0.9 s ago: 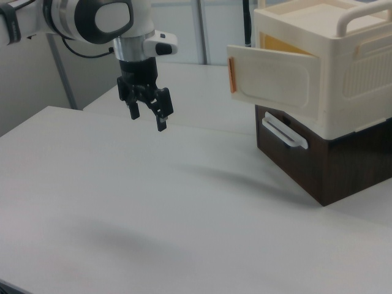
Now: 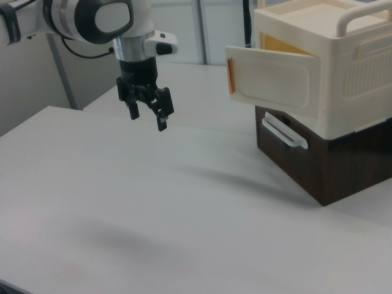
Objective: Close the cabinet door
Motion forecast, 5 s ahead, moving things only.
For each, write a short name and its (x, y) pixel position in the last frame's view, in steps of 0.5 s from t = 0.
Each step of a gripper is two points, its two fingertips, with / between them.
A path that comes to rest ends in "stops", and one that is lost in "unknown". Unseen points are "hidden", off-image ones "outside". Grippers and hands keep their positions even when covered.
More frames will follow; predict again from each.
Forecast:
gripper: (163, 129)/(137, 119) (163, 129)/(137, 119) (162, 129)/(138, 120) (161, 130)/(139, 121) (159, 130)/(142, 124) (157, 131)/(144, 125) (158, 131)/(147, 127) (158, 131)/(148, 128) (175, 117)/(171, 116) (210, 102)/(208, 102) (233, 84)/(231, 84)

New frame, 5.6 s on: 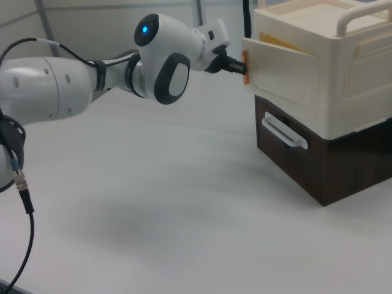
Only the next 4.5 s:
cream cabinet door with orange handle: (281, 77) (283, 75) (286, 74) stops
gripper: (245, 71)/(243, 71) (256, 73)/(254, 72) (263, 73)/(260, 72) (266, 71)/(264, 70) (269, 69)/(267, 69) (270, 63)/(268, 62) (240, 71)/(238, 70) (182, 109)/(176, 104) (135, 124)/(114, 114) (133, 129)/(108, 119)

